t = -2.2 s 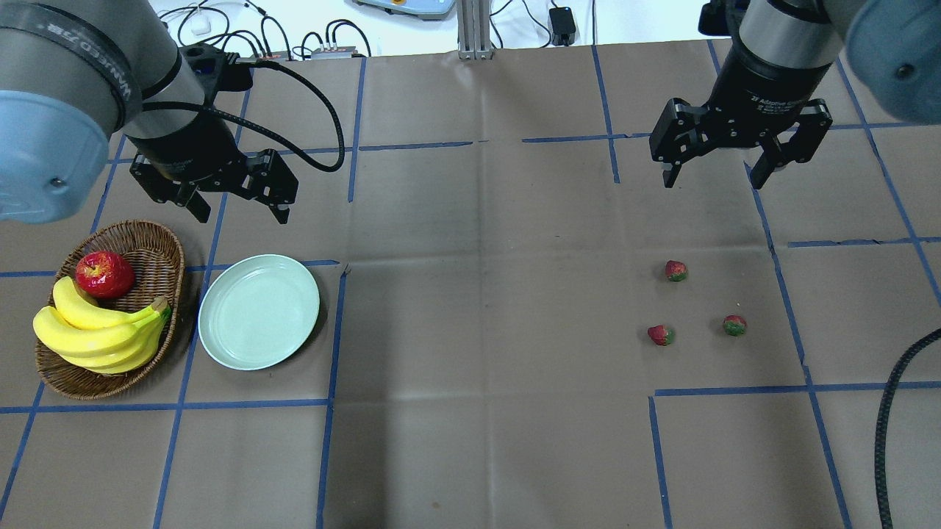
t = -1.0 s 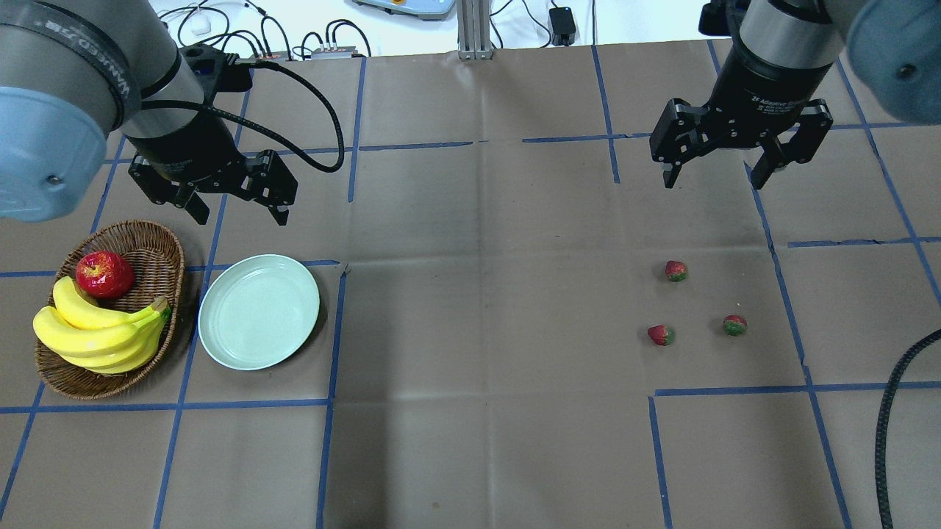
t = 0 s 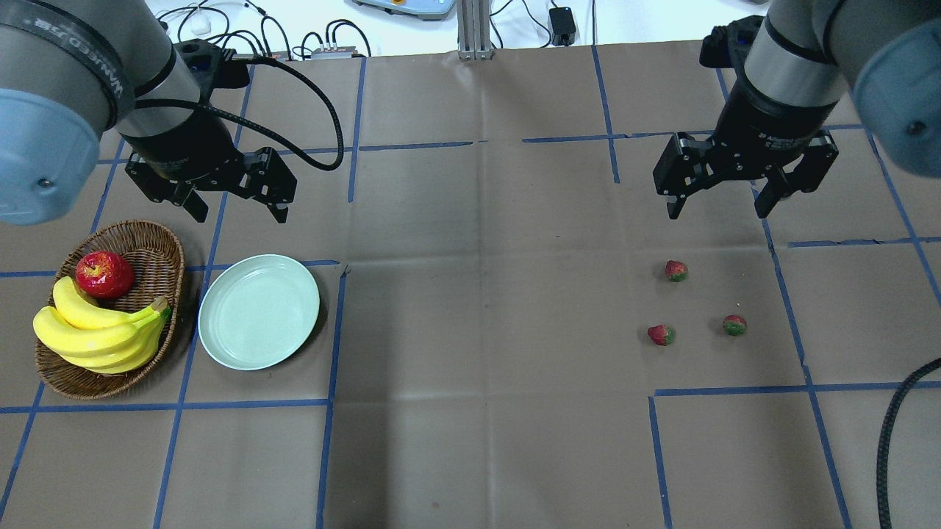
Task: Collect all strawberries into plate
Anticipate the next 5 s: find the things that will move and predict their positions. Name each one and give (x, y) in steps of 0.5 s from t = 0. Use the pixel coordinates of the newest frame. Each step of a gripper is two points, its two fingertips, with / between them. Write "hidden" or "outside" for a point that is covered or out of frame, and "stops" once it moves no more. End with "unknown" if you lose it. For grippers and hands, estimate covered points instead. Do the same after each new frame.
red strawberry: (662, 335) (662, 335) (662, 335) (662, 335) (665, 335) (670, 332) (655, 291) (549, 279) (475, 291) stops
robot's left gripper: (208, 216)/(281, 217) (216, 219)/(288, 220) (225, 228)/(297, 227) (224, 231)/(296, 230) (229, 231)/(300, 230) (228, 225)/(299, 222) (226, 224)/(298, 221) (229, 230)/(300, 227) (233, 236)/(304, 233) (237, 243)/(307, 239) (265, 257)/(331, 248)
robot's right gripper: (673, 215)/(754, 215) (666, 262)/(737, 253) (657, 298)/(715, 291) (641, 324)/(695, 319) (642, 333)/(689, 330) (656, 328)/(673, 327) (643, 289)/(661, 288) (534, 277)/(551, 277) (465, 288)/(483, 289) (465, 270)/(508, 271) (563, 234)/(621, 232)

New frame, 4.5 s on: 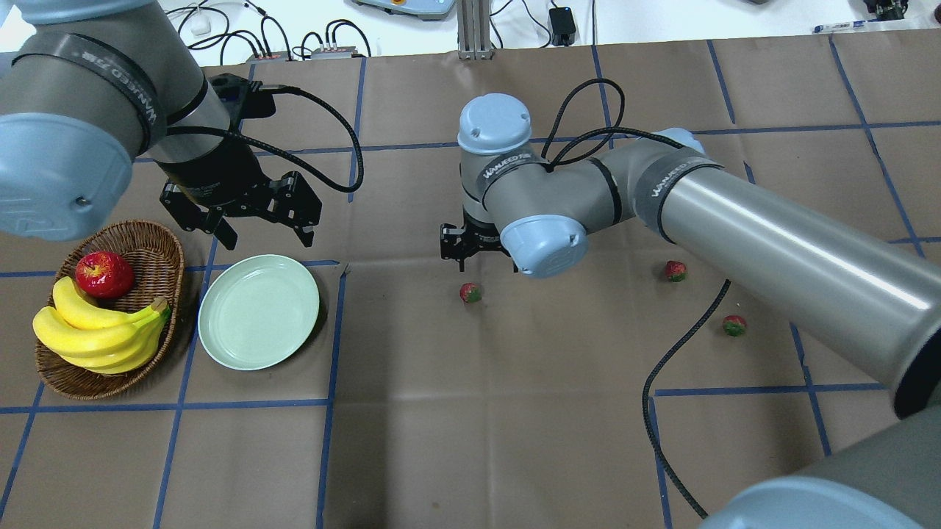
red strawberry: (470, 292) (470, 292) (470, 292) (470, 292) (470, 292) (470, 292) (470, 292) (467, 281) (439, 268) (401, 264) hidden
red strawberry: (675, 270) (675, 270) (675, 270) (675, 270) (680, 265) (690, 249) (696, 229) (689, 226) (662, 229) (587, 252) (516, 278)
robot's left gripper: (237, 244)/(307, 241) (267, 256)/(333, 247) (344, 240)/(404, 234) (388, 250)/(443, 245) (426, 267)/(478, 263) (438, 286)/(488, 283) (453, 297)/(495, 293) (465, 292)/(482, 290) (445, 278)/(462, 277) (340, 277)/(358, 279) (262, 303)/(280, 307)
robot's right gripper: (468, 267)/(513, 268) (569, 233)/(627, 231) (656, 246)/(710, 242) (657, 274)/(708, 272) (667, 276)/(695, 275) (679, 249)/(697, 248) (683, 234)/(702, 233) (673, 232)/(692, 230) (658, 233)/(677, 231) (574, 255)/(594, 254) (501, 288)/(520, 288)

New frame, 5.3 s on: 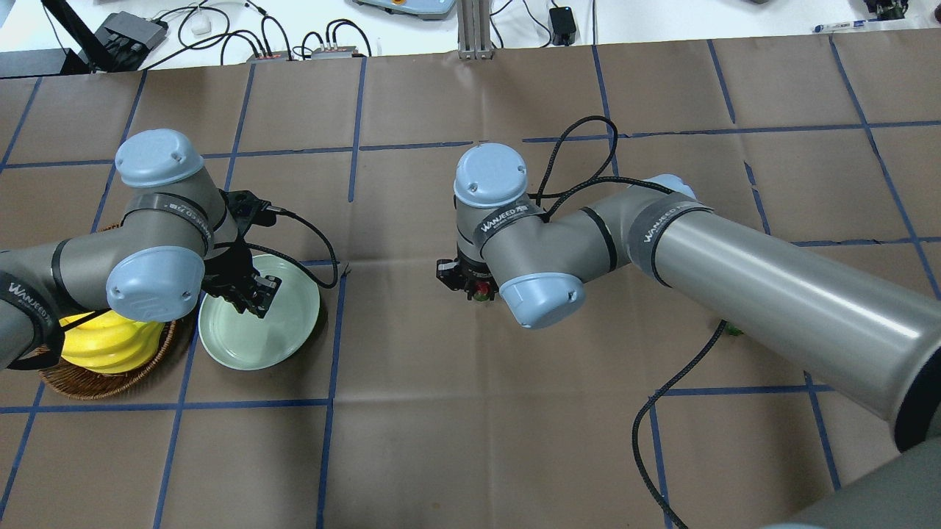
red strawberry: (481, 289) (470, 291) (469, 291) (469, 291) (469, 291) (469, 291) (469, 291) (467, 289) (452, 277) (393, 285) (321, 299)
red strawberry: (734, 325) (734, 325) (734, 325) (734, 325) (734, 325) (734, 325) (736, 325) (742, 318) (740, 270) (652, 258) (539, 257)
robot's left gripper: (246, 309)/(263, 313) (234, 306)/(268, 313) (262, 302)/(307, 304) (340, 296)/(387, 288) (408, 294)/(456, 280) (436, 287)/(480, 271) (440, 291)/(483, 274) (452, 296)/(483, 284) (453, 285)/(471, 279) (366, 269)/(386, 269) (273, 293)/(292, 297)
robot's right gripper: (473, 295)/(491, 295) (461, 286)/(491, 288) (521, 233)/(580, 231) (669, 245)/(730, 241) (698, 294)/(755, 290) (704, 319)/(760, 317) (717, 328)/(757, 327) (733, 325)/(752, 324) (738, 272)/(758, 271) (650, 244)/(670, 243) (508, 248)/(526, 249)

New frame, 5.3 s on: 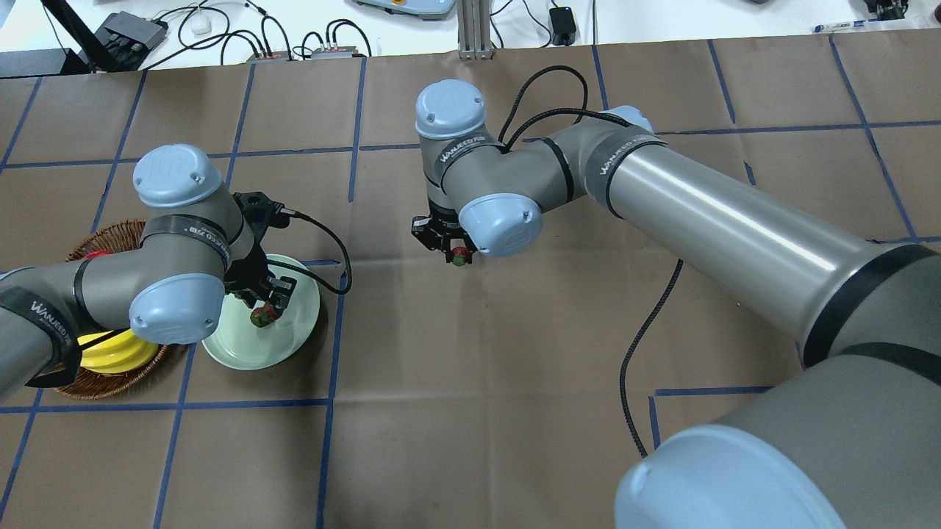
red strawberry: (271, 309) hidden hidden hidden (281, 278) stops
red strawberry: (460, 256) (469, 257) (478, 258) (479, 259) (479, 259) (479, 259) (479, 258) (474, 256) (421, 257) (319, 283) (267, 325)
robot's left gripper: (256, 304)/(278, 309) (262, 302)/(303, 308) (303, 301)/(346, 298) (365, 279)/(412, 267) (434, 258)/(483, 241) (447, 257)/(494, 240) (451, 263)/(495, 247) (470, 259)/(487, 252) (423, 257)/(441, 254) (302, 284)/(320, 288) (264, 321)/(283, 326)
robot's right gripper: (452, 258)/(470, 259) (467, 260)/(485, 261) (475, 236)/(530, 240) (583, 200)/(650, 201) (651, 195)/(729, 191) (656, 206)/(733, 202) (662, 204)/(741, 199) (666, 198)/(746, 193) stops

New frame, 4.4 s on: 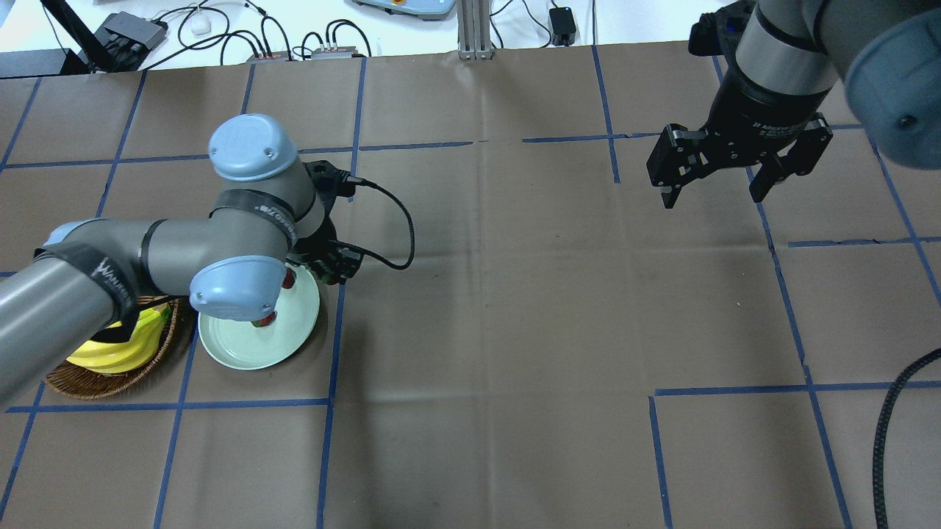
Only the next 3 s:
red strawberry: (332, 273) (275, 318) (256, 342) (237, 344) stops
robot's left gripper: (326, 275)/(344, 278) (265, 319)/(283, 324) (256, 317)/(292, 325) (281, 285)/(335, 290) (307, 251)/(369, 251) (273, 223)/(348, 222) (264, 221)/(342, 221)

